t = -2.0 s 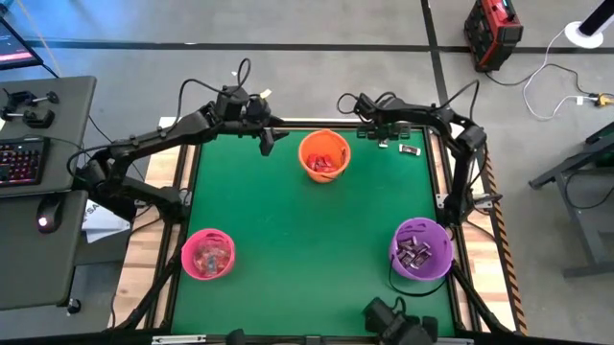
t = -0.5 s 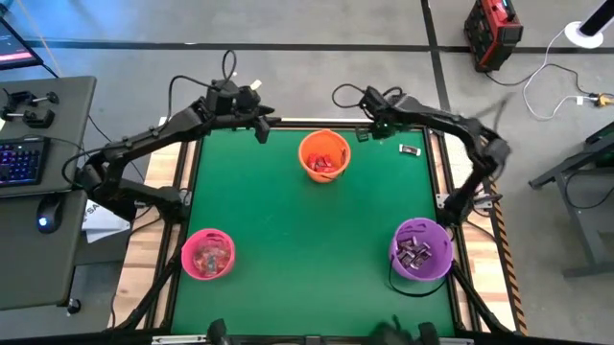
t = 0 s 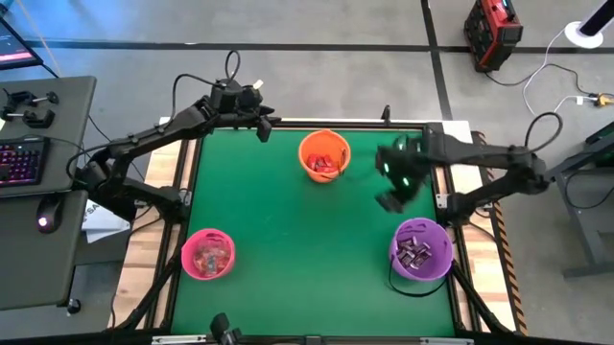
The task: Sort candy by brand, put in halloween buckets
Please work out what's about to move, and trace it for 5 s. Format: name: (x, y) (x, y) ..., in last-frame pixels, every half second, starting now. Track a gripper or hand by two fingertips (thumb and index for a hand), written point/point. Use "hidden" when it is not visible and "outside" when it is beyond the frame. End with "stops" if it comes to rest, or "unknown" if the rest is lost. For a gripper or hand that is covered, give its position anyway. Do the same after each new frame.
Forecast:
brown and silver wrapped mini chocolate bar: hidden (410, 149) (410, 149) (410, 149) (410, 149) (410, 149) (409, 151) (409, 152) hidden (409, 218) hidden
robot's left gripper: (274, 111)/(281, 119) (275, 111)/(281, 119) (274, 111)/(280, 118) (274, 111)/(280, 118) (272, 116)/(279, 122) (272, 115)/(278, 122) (272, 116)/(278, 123) (272, 116)/(278, 123) (273, 118)/(279, 125) (285, 138)/(290, 144) (295, 166)/(299, 174)
robot's right gripper: (390, 205)/(392, 204) (426, 254)/(429, 252) (402, 238)/(412, 231) (397, 148)/(410, 145) (404, 149)/(416, 149) (402, 147)/(410, 155) (405, 147)/(410, 157) (404, 154)/(407, 157) (397, 145)/(397, 145) (416, 223)/(416, 223) (428, 255)/(430, 253)

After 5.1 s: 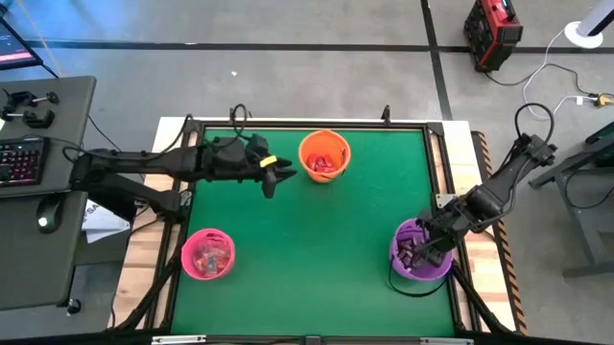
robot's left gripper: (293, 163)/(297, 171) (276, 153)/(278, 159) (255, 176)/(255, 176) (250, 186)/(250, 186) stops
robot's right gripper: (427, 257)/(430, 252) (409, 250)/(412, 243) (383, 222)/(383, 222) (387, 216)/(387, 216) (398, 199)/(398, 199) (397, 209)/(397, 209) (390, 213)/(390, 213) (387, 207)/(387, 207) stops

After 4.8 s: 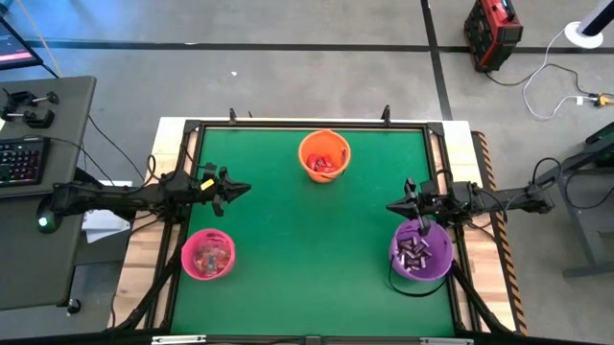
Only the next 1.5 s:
human hand: outside outside (22, 230)/(38, 218) (35, 211)/(50, 197)

